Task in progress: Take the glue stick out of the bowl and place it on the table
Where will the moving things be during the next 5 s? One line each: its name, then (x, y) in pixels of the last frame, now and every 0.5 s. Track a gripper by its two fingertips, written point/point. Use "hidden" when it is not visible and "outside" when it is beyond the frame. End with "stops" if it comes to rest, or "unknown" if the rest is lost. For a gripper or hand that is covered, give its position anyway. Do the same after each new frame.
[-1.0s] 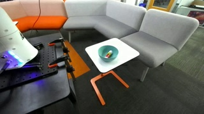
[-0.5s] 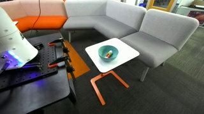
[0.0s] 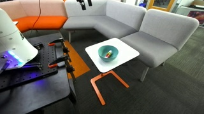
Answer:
glue stick: (108, 54) (108, 54) (108, 54) (108, 54) (108, 54) (108, 54) (108, 54) (108, 54) (108, 55) (108, 49) (108, 41)
gripper: (85, 10)/(91, 6) (94, 28)/(102, 25) (93, 39)/(103, 38) (93, 36)/(103, 37) (93, 36)/(104, 37) (100, 44)/(111, 46) (101, 50)/(111, 53) (101, 53)/(111, 57) (103, 56)/(109, 59) (107, 55)/(110, 56) (107, 45)/(111, 45)

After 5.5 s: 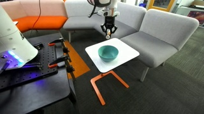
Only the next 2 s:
glue stick: (108, 34) (112, 37) (113, 40) (113, 41) (113, 42)
gripper: (107, 37)/(110, 37) (110, 41)/(113, 41) (112, 42)/(115, 43) (111, 42)/(118, 43) (112, 42)/(119, 43)

